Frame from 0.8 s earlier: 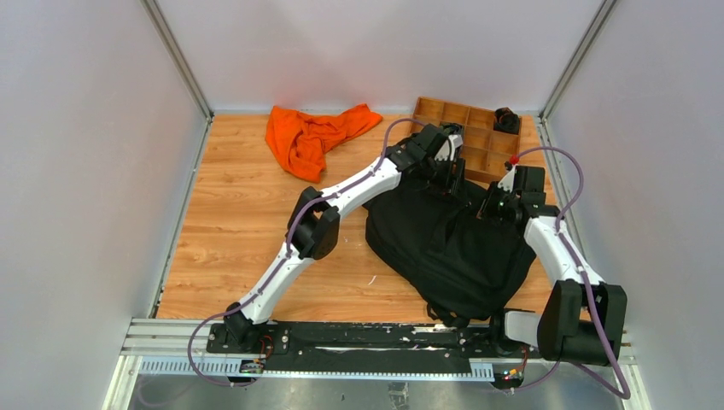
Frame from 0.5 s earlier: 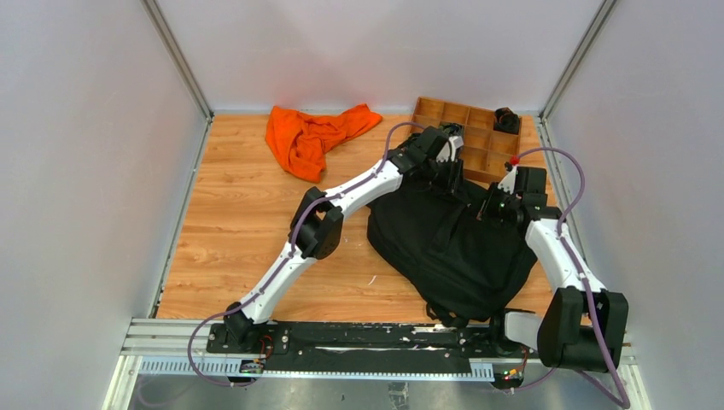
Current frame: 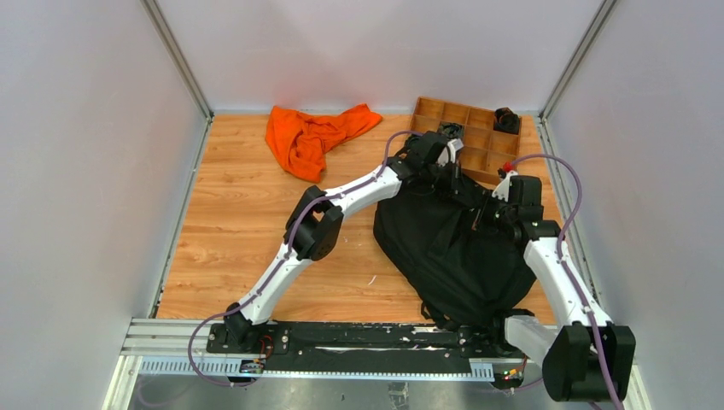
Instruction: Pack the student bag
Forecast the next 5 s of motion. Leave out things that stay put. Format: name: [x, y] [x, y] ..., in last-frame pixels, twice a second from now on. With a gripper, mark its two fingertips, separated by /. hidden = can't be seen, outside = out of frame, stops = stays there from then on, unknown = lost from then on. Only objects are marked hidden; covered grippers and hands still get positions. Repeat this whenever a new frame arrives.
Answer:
robot's left gripper: [472, 204]/[472, 204] [473, 204]/[473, 204] [474, 195]/[485, 193] [478, 197]/[491, 200] [465, 226]/[479, 231] [466, 214]/[475, 217] [472, 217]/[474, 218] [472, 223]/[472, 223] [472, 228]/[472, 228] [469, 228]/[469, 228] [465, 236]/[465, 236]
robot's right gripper: [463, 220]/[463, 220] [461, 227]/[461, 227] [476, 221]/[485, 224] [490, 207]/[496, 213] [504, 199]/[510, 205] [501, 199]/[507, 204] [500, 198]/[505, 203] [491, 201]/[499, 210] [482, 205]/[490, 213] [483, 208]/[483, 208] [487, 202]/[487, 202]

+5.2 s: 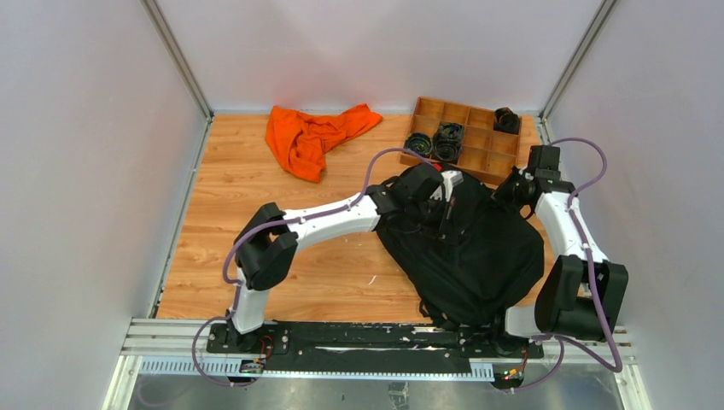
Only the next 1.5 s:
robot's left gripper: [458, 244]/[458, 244] [438, 268]/[438, 268] [428, 269]/[436, 273] [385, 211]/[403, 222]
robot's right gripper: [488, 201]/[488, 201] [486, 201]/[486, 201] [487, 187]/[494, 193] [500, 141]/[527, 150]

